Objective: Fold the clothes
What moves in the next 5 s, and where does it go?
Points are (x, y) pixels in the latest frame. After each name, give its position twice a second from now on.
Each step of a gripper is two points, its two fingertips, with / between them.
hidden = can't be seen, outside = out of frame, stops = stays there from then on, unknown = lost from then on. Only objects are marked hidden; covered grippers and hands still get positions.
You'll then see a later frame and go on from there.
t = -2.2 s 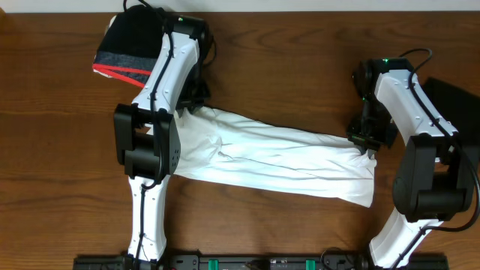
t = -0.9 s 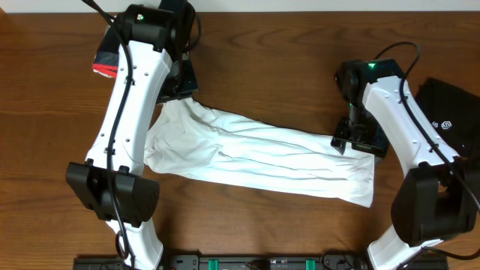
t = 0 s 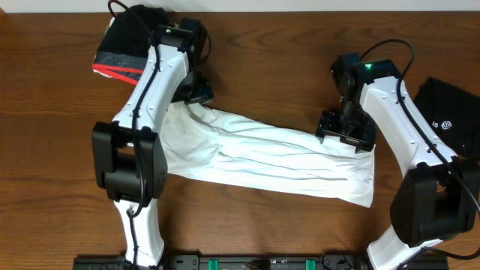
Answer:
white garment: (253, 154) (253, 154) (253, 154) (253, 154) (251, 154) (251, 154) (251, 154) (251, 154) (253, 153) (259, 150) (266, 147)
robot's left gripper: (168, 108)/(199, 102) (173, 117)/(194, 111) (180, 125)/(188, 123) (172, 139)/(175, 138) (165, 142)/(177, 140) (167, 134)/(182, 132) (199, 123)/(209, 122) (239, 154)/(245, 154) (230, 154)/(236, 154) (207, 157)/(213, 155) (202, 147)/(208, 146)
robot's right gripper: (323, 142)/(354, 152) (316, 143)/(347, 151) (312, 144)/(343, 151) (312, 143)/(343, 151) (312, 143)/(343, 150) (308, 138)/(343, 147) (297, 129)/(297, 129) (273, 151)/(273, 151) (288, 167)/(288, 167) (308, 169)/(309, 169) (322, 163)/(324, 164)

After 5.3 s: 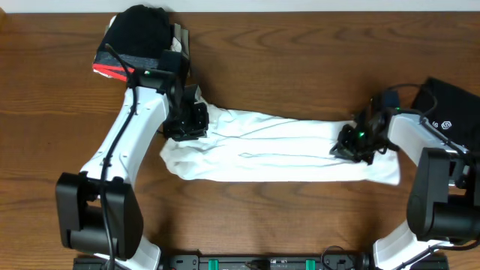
robot's left gripper: (200, 136)/(206, 135) (200, 137)/(207, 135) (205, 138)/(216, 137) (195, 148)/(203, 146) (183, 143)/(196, 139) (169, 147)/(202, 137) stops
robot's right gripper: (333, 151)/(337, 153) (355, 124)/(363, 128) (373, 134)/(405, 155) (372, 140)/(404, 161) (379, 135)/(411, 156) (388, 126)/(419, 144) (384, 135)/(408, 154) (377, 135)/(398, 153) (373, 140)/(385, 153) (382, 150)/(384, 152) (386, 152)/(386, 152)

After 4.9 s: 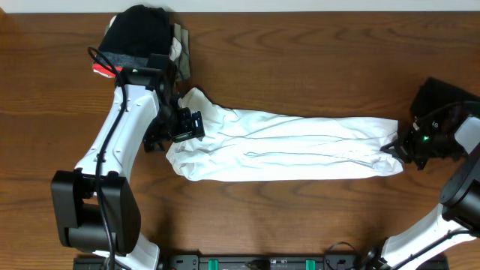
robot's right gripper: (384, 151)/(384, 151) (399, 159)/(399, 159) (377, 149)/(377, 149) (351, 152)/(351, 152) (335, 150)/(341, 151) (314, 150)/(328, 153) (348, 124)/(357, 127) (334, 145)/(334, 145) (321, 163)/(321, 163) (333, 134)/(336, 135) (328, 139)/(330, 139)

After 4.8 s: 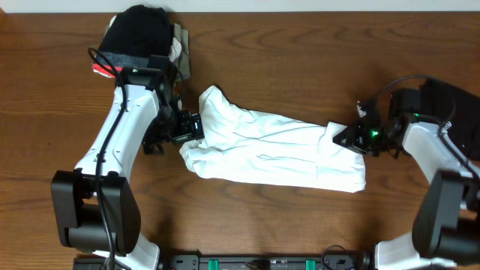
white garment: (271, 149) (271, 149) (271, 149) (271, 149) (271, 149) (271, 149) (271, 149) (271, 149) (270, 149) (269, 149) (309, 141)
robot's right gripper: (333, 139)/(335, 140) (327, 140)/(328, 140) (328, 149)/(328, 149) (320, 172)/(322, 173) (325, 174)/(327, 176) (342, 144)/(366, 158) (354, 166)/(379, 187) (349, 159)/(372, 178) (338, 151)/(352, 164) (348, 164)/(349, 165) (392, 140)/(393, 141)

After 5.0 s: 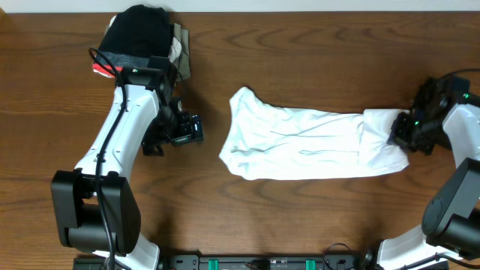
white garment: (309, 141) (306, 140) (293, 140) stops
robot's right gripper: (392, 140)/(393, 141) (367, 135)/(370, 135) (331, 134)/(336, 134) (311, 141)/(332, 142) (327, 127)/(329, 127) (318, 165)/(318, 165) (318, 137)/(321, 138) (313, 125)/(315, 126) (303, 124)/(305, 125) (314, 119)/(316, 120) (309, 151)/(312, 151)

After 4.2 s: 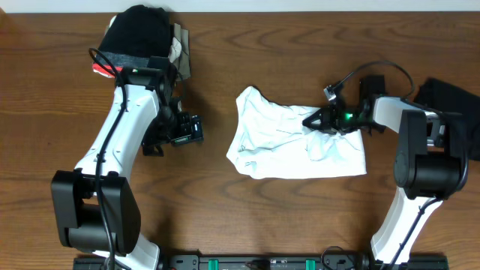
white garment: (293, 140) (294, 141) (294, 141) (294, 141) (294, 141) (294, 142) (294, 143) (296, 143) (300, 144) (304, 144) (294, 145)
robot's left gripper: (165, 153)/(200, 144) (165, 153)/(200, 144) (165, 153)/(201, 144) (165, 153)/(201, 144) (166, 151)/(201, 142) (185, 138)/(218, 131) (215, 136)/(242, 133) (224, 138)/(247, 134) (243, 142)/(264, 140) (259, 149)/(272, 147) (262, 152)/(263, 152)
robot's right gripper: (305, 122)/(307, 123) (317, 125)/(319, 126) (306, 164)/(309, 165) (311, 144)/(316, 146) (315, 124)/(320, 125) (314, 126)/(327, 131) (328, 134)/(359, 139) (334, 154)/(367, 155) (335, 159)/(369, 160) (335, 159)/(369, 158) (329, 166)/(361, 167)

